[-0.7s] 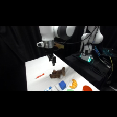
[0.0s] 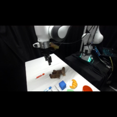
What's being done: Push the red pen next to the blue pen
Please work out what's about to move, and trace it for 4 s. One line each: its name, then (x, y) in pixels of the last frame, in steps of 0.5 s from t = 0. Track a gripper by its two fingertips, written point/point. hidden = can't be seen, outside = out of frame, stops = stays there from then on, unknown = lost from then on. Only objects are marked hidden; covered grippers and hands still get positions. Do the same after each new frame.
red marker pen: (40, 76) (40, 76) (40, 76) (40, 76) (40, 76) (40, 76) (40, 76) (40, 77) (43, 81)
gripper: (46, 60)/(49, 64) (39, 59)/(41, 63) (35, 62)/(37, 67) (35, 65)/(36, 69) (36, 66)/(37, 70) (38, 66)/(39, 70) (38, 68)/(40, 72) (39, 71)/(41, 75) (38, 75)/(41, 80)

